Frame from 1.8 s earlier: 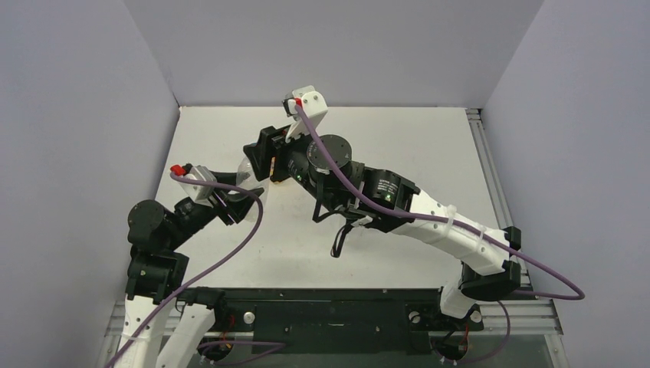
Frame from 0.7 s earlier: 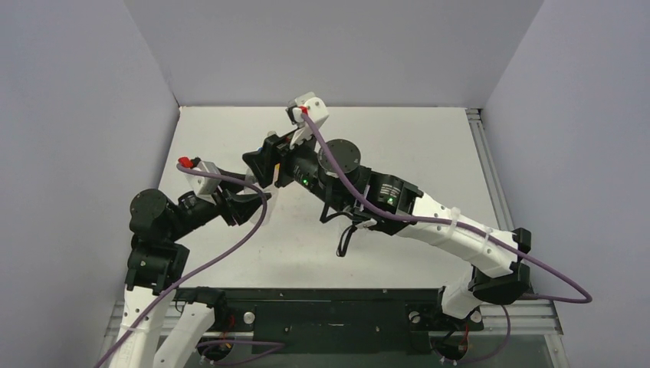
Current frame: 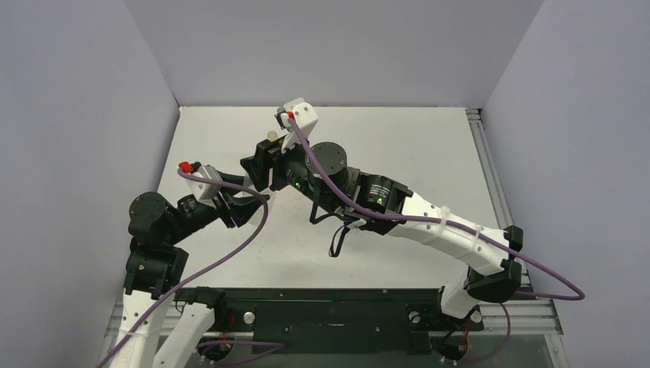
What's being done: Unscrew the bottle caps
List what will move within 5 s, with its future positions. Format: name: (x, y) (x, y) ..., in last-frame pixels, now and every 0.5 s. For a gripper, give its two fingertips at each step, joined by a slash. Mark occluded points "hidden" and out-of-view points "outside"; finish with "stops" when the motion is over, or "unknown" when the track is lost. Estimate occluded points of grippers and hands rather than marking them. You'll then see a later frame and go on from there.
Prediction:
clear plastic bottle: (258, 191) (259, 190) (260, 188) (260, 190) (264, 195) (269, 202) (269, 205) (256, 188) (253, 191) (260, 206) (267, 221)
robot's left gripper: (261, 182)/(268, 194) (261, 182)/(269, 194) (261, 182)/(269, 194) (262, 182)/(269, 193) (262, 183)/(270, 194) (276, 203)/(277, 216) (274, 205)/(276, 219) (257, 182)/(265, 194) (256, 180)/(264, 192) (259, 184)/(267, 195) (276, 207)/(277, 220)
robot's right gripper: (242, 160)/(258, 152) (248, 156)/(263, 148) (256, 150)/(271, 142) (249, 155)/(264, 147) (252, 153)/(260, 149) (260, 174)/(264, 167) (259, 183)/(267, 166) (247, 152)/(269, 141) (243, 160)/(258, 152) (252, 159)/(260, 155) (267, 180)/(271, 173)

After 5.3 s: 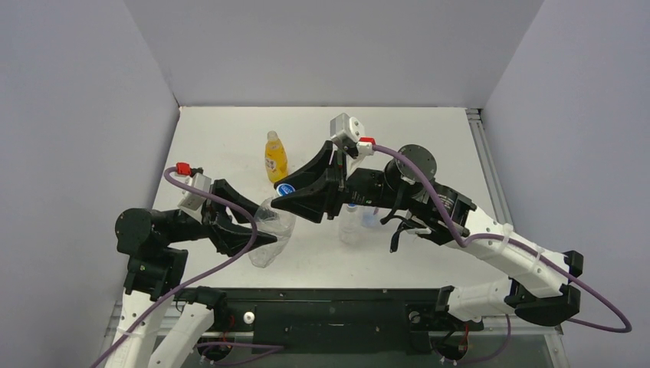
clear plastic bottle: (271, 230) (260, 199) (250, 186) (250, 185) (263, 207) (266, 209) (260, 196) (254, 183) (256, 184) (260, 186) (272, 177)
blue and white bottle cap: (285, 190) (272, 162) hidden hidden (283, 177) (289, 189) (299, 210) (309, 231) (284, 248) (265, 263) (265, 262)
robot's left gripper: (277, 221)/(276, 235) (268, 189)/(274, 202) (255, 176)/(264, 189) (255, 177)/(264, 190) (272, 194)/(277, 208) (274, 220)/(273, 236) (273, 206)/(274, 222) (260, 177)/(269, 188) (262, 183)/(270, 194) (264, 184)/(272, 194) (263, 178)/(278, 197)
robot's right gripper: (271, 201)/(273, 191) (256, 173)/(281, 148) (242, 158)/(266, 147) (252, 152)/(261, 148) (266, 164)/(272, 158) (267, 195)/(268, 185) (258, 177)/(278, 148) (258, 153)/(287, 141) (259, 163)/(280, 153) (261, 162)/(268, 158) (267, 157)/(271, 155)

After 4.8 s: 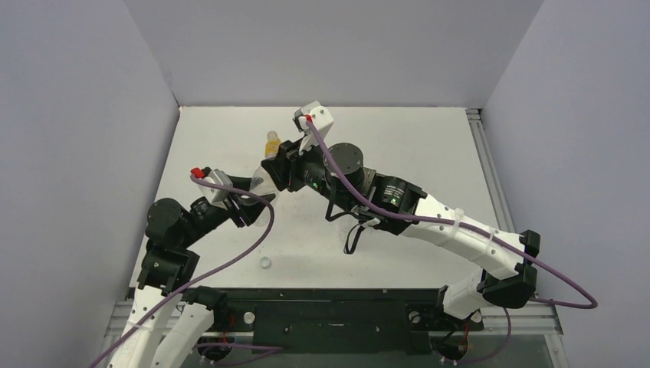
clear plastic bottle: (263, 187) (283, 167) (303, 155) hidden hidden hidden hidden (323, 153) stops
robot's left gripper: (266, 183)/(274, 193) (264, 174)/(284, 197) (260, 171)/(282, 187) (233, 159)/(259, 166) (229, 158)/(256, 164) (226, 160)/(253, 170) (226, 161)/(253, 171) (230, 163)/(256, 175) (237, 172)/(260, 186) (245, 177)/(267, 191) (244, 176)/(267, 191)
robot's right gripper: (262, 162)/(271, 157) (284, 138)/(290, 136) (300, 133)/(306, 130) (307, 129)/(313, 127) (313, 126)/(319, 125) (312, 132)/(328, 130) (315, 120)/(342, 118) (331, 159)/(362, 154) (336, 192)/(362, 186) (336, 202)/(355, 197) (340, 201)/(347, 200)

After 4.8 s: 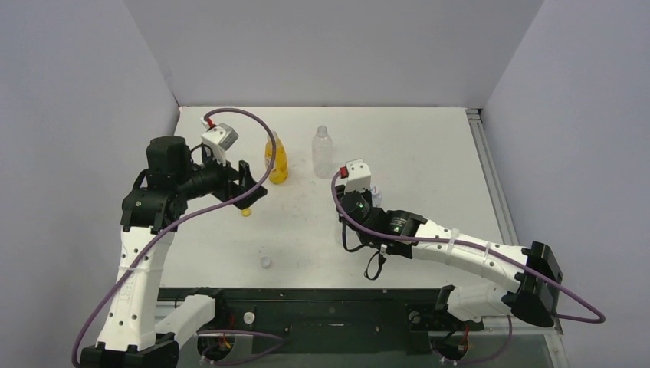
clear plastic bottle with blue cap: (350, 222) (325, 211) (299, 200) (278, 198) (273, 200) (271, 188) (268, 182) (267, 180) (267, 179) (272, 192) (278, 208)
robot's left gripper: (244, 176)/(267, 191) (255, 188)/(272, 213) (270, 198)/(279, 236) (268, 188)/(280, 224) (277, 202)/(282, 218) (273, 190)/(280, 203) (269, 184)/(278, 196) (270, 185)/(278, 197) (268, 183)/(277, 195) (283, 196)/(288, 209) (289, 219)/(287, 234)
robot's right gripper: (341, 201)/(347, 200) (326, 185)/(333, 183) (306, 169)/(313, 168) (292, 172)/(298, 171) (286, 175)/(293, 173) (277, 167)/(297, 162) (274, 161)/(292, 158) (276, 154)/(287, 153) (274, 150)/(281, 149) (283, 156)/(288, 153) (290, 179)/(291, 172)

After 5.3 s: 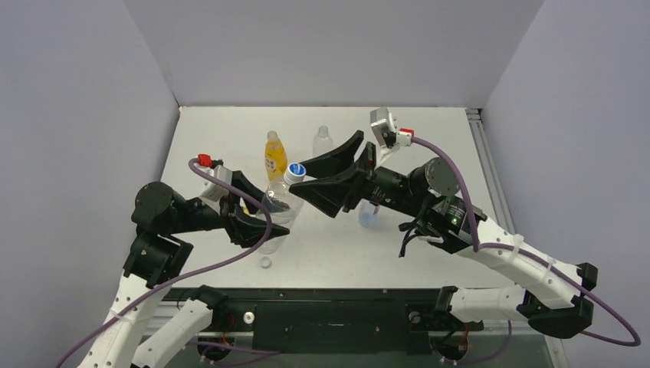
clear plastic bottle with blue cap: (279, 209) (263, 183) (261, 182) (267, 187) (268, 190) (270, 193) (262, 183) (255, 177) (261, 185) (272, 203) (281, 217)
robot's left gripper: (290, 213)/(289, 228) (273, 182)/(281, 195) (270, 182)/(279, 195) (280, 191)/(286, 205) (291, 218)/(290, 233) (290, 216)/(289, 232) (269, 176)/(278, 190) (265, 174)/(274, 187) (264, 174)/(274, 187) (285, 204)/(288, 219) (289, 224)/(288, 240)
robot's right gripper: (290, 185)/(293, 170) (260, 161)/(284, 148) (266, 150)/(277, 147) (272, 156)/(280, 152) (288, 180)/(290, 173) (282, 198)/(289, 168) (268, 144)/(300, 130) (259, 150)/(278, 142) (265, 146)/(273, 143) (287, 170)/(292, 164) (299, 191)/(301, 183)

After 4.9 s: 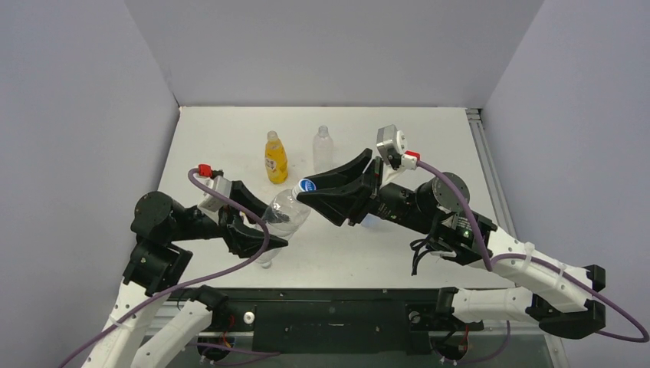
clear plastic bottle with blue cap: (282, 220) (274, 197) (262, 181) (259, 180) (266, 183) (282, 201) (283, 207) (278, 202) (257, 176) (248, 174) (249, 172)
robot's left gripper: (289, 224)/(288, 240) (280, 195)/(285, 211) (268, 180)/(277, 193) (266, 179)/(276, 192) (273, 184)/(281, 197) (291, 208)/(293, 224) (294, 222)/(291, 238) (288, 203)/(289, 219) (262, 175)/(272, 188) (256, 171)/(268, 183) (255, 170)/(267, 183)
robot's right gripper: (298, 192)/(301, 183) (291, 171)/(309, 153) (265, 150)/(289, 141) (271, 146)/(280, 143) (278, 148)/(286, 145) (305, 172)/(310, 165) (316, 188)/(319, 179) (290, 169)/(308, 146) (266, 137)/(297, 124) (252, 136)/(280, 129) (255, 135)/(275, 131)

